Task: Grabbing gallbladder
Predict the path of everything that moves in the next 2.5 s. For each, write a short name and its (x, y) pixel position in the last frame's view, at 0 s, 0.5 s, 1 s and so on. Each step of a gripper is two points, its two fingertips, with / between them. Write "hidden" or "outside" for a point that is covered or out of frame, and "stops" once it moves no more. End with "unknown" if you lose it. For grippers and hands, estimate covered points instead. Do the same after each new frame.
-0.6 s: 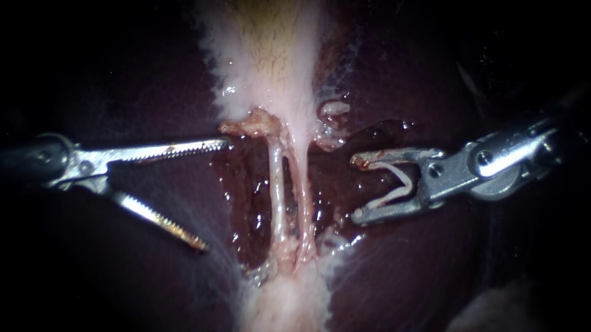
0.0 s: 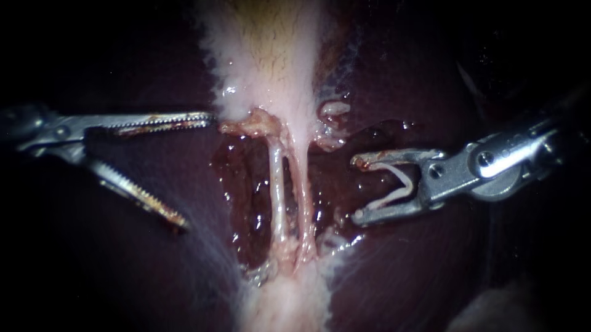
pale gallbladder: (272, 63) (272, 63) (272, 63) (272, 63) (268, 60) (258, 55)
left gripper: (214, 118)/(187, 228) (253, 95)/(231, 193) (257, 104)/(246, 174) (259, 114)/(260, 121) (247, 101)/(246, 109) (228, 97)/(226, 105)

